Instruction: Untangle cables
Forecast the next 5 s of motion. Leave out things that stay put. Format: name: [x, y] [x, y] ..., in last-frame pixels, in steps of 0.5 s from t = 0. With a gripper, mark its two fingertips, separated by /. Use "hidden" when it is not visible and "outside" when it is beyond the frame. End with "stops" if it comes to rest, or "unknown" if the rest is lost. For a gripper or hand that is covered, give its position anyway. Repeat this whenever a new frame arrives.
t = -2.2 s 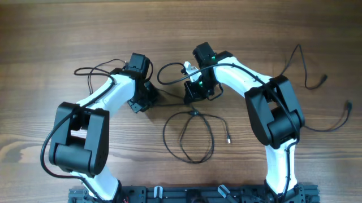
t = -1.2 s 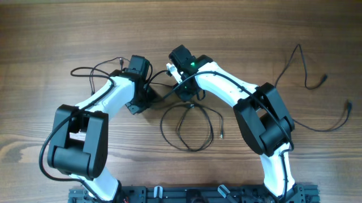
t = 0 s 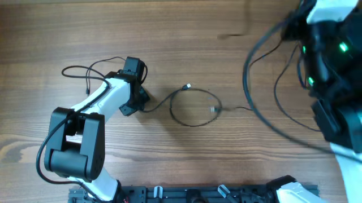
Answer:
black cable with silver USB plug: [157, 94] [157, 95] [158, 95] [164, 95] [181, 98] [199, 100] [196, 97] [192, 93] [187, 89] [180, 84] [172, 79]
thin black cable with small plugs: [252, 73] [271, 49] [262, 57] [249, 70] stops
robot's left gripper: [137, 108]/[137, 108] [137, 108]/[137, 108] [136, 107]/[137, 107] [151, 92]/[151, 92] [168, 94]/[168, 94] [174, 101]/[174, 101] [175, 104]/[175, 104] [162, 105]/[176, 105] [122, 81]/[143, 65] stops
robot's right gripper: outside outside [259, 58]/[276, 60] [215, 57]/[232, 58] [178, 101]/[187, 104] [175, 104]/[191, 108] [175, 90]/[193, 103] [181, 87]/[199, 95] [163, 90]/[188, 91] [181, 101]/[204, 102] [169, 94]/[170, 94]

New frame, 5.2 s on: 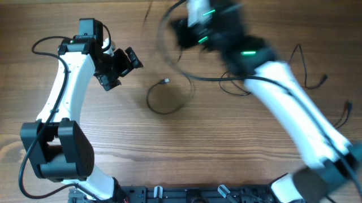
black cable with silver USB plug: [170, 77] [211, 72] [231, 70] stops
robot's left gripper: [122, 82]/[143, 65] [122, 82]/[143, 65] [122, 82]/[143, 65] [122, 81]/[143, 64] [93, 116]/[122, 103] [87, 98]/[118, 107] [103, 104]/[130, 105] [107, 108]/[132, 108] stops
robot's right gripper: [168, 23]/[168, 23] [263, 26]/[263, 26] [243, 50]/[271, 50] [243, 45]/[270, 44] [243, 45]/[270, 44] [243, 45]/[271, 44] [243, 45]/[270, 44] [243, 45]/[270, 44] [302, 75]/[355, 63] [289, 116]/[338, 104] [269, 103]/[309, 96]

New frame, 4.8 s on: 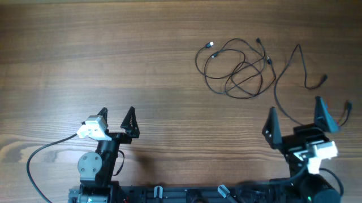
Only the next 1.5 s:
robot's right gripper: [273, 106]/[316, 96] [258, 102]/[290, 97] [254, 106]/[285, 101] [254, 106]/[285, 101]

